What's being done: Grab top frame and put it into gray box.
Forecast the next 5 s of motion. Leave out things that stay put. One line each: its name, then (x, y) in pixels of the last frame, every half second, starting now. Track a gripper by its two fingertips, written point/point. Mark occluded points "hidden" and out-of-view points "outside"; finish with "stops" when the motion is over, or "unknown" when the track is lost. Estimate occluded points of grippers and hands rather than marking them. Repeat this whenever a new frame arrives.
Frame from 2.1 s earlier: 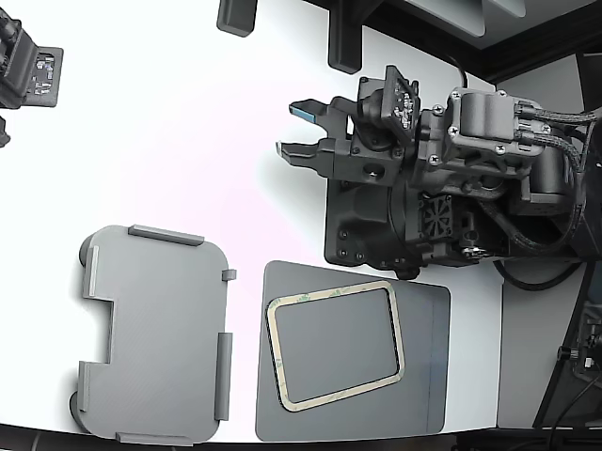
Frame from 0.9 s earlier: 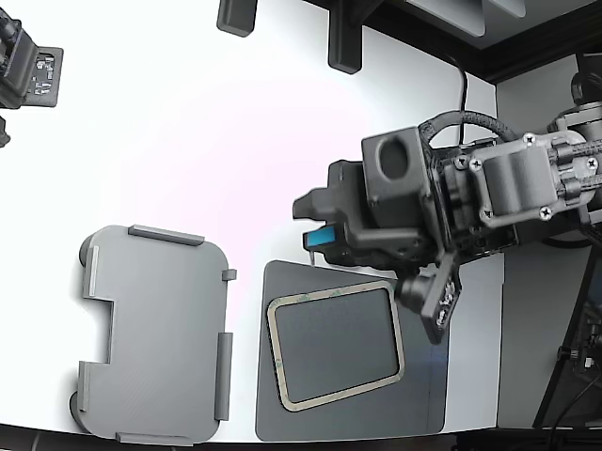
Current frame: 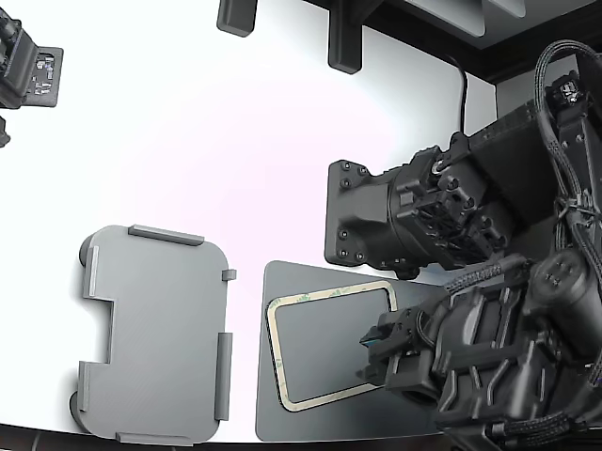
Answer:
tan-edged rectangular frame: (336, 343) (336, 343) (336, 343) (336, 343) (336, 343) (336, 343) (336, 343) (336, 343) (352, 363) (378, 396) (358, 405)
black robot gripper: (357, 375)/(360, 341) (366, 393)/(363, 357) (375, 400)/(371, 365) (375, 402)/(370, 369) (374, 401)/(370, 372) (372, 398)/(368, 371) (369, 398)/(366, 372) (367, 396)/(364, 377) (381, 414)/(380, 401) (406, 447)/(407, 438) (337, 443)/(339, 435)

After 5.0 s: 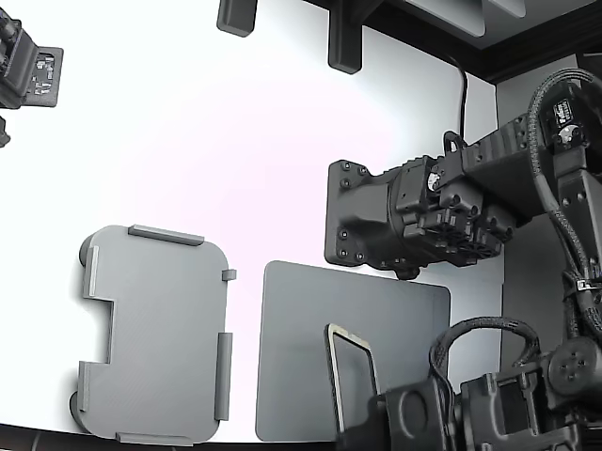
tan-edged rectangular frame: (358, 405) (303, 416) (220, 389) (167, 343) (169, 346) (165, 340) (161, 335) stops
black robot gripper: (337, 443)/(339, 435) (278, 359)/(280, 373) (232, 316)/(231, 322) (217, 310)/(220, 301) (218, 320)/(221, 310) (214, 317)/(216, 306) (210, 313)/(214, 303) (208, 311)/(212, 301) stops

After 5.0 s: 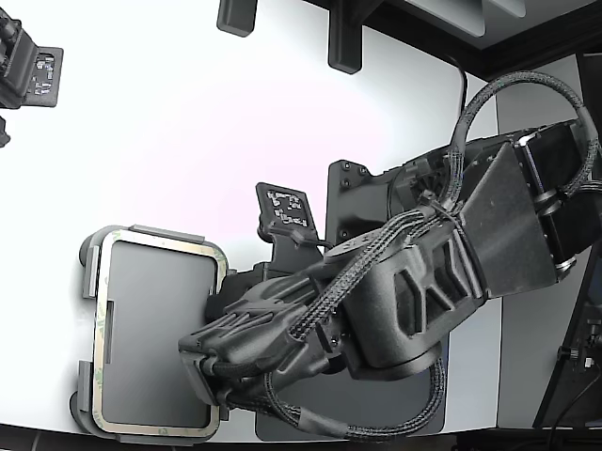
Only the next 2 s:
black robot gripper: (204, 313)/(209, 302) (196, 306)/(207, 294) (188, 244)/(211, 231) (213, 153)/(234, 148) (266, 123)/(265, 150)

